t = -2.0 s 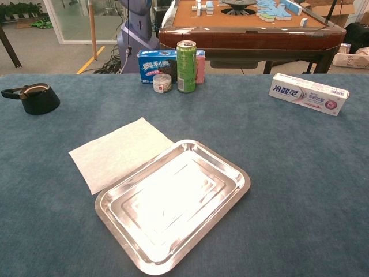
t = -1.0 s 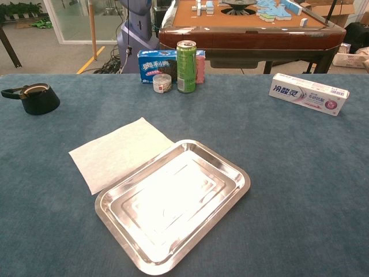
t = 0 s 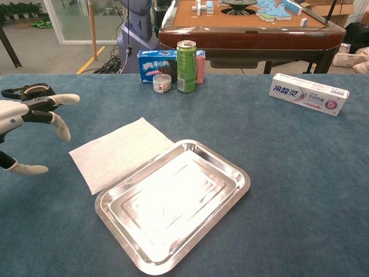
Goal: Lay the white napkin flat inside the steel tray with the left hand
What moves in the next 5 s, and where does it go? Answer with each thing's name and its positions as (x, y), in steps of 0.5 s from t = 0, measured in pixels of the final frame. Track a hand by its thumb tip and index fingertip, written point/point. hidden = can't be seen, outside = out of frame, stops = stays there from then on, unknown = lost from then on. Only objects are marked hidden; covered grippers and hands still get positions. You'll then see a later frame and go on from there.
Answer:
white napkin: (118, 153) (118, 153) (118, 153) (118, 153) (118, 153) (118, 153) (118, 153) (119, 153) (121, 152) (121, 150) (122, 145)
left robot hand: (47, 170)/(68, 140) (61, 175)/(80, 148) (63, 180)/(81, 155) (63, 182)/(80, 158) (68, 183)/(82, 160) (72, 179)/(84, 158) (79, 175)/(87, 157) (83, 173)/(87, 159) (87, 170)/(88, 162) (86, 165)/(86, 162) (82, 155)/(81, 153)

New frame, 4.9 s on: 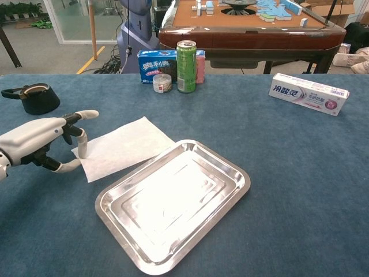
white napkin: (120, 148) (128, 135) (121, 125) (121, 131) (131, 117) (145, 116) (151, 129) (146, 147) (138, 175) (141, 186) (153, 192)
left robot hand: (82, 160)/(82, 158) (79, 136)/(77, 133) (81, 132)/(80, 128) (73, 122)/(71, 120) (93, 100)/(92, 97) (112, 76)/(110, 73) (106, 97)/(104, 94) (89, 115)/(89, 111) (78, 143)/(81, 138) (85, 163)/(86, 159) (100, 183)/(101, 179)

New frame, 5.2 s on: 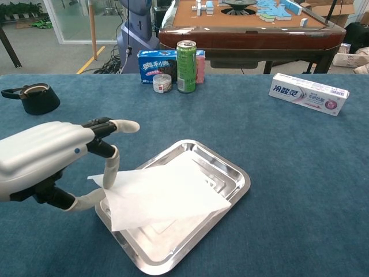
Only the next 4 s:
white napkin: (158, 194) (165, 199) (163, 197) (159, 199) (171, 201) (174, 201) stops
left robot hand: (106, 191)/(107, 188) (115, 203)/(116, 199) (116, 205)/(116, 201) (113, 209)/(114, 205) (121, 218)/(129, 210) (121, 226)/(138, 205) (85, 185)/(105, 158) (0, 141)/(15, 107) outside

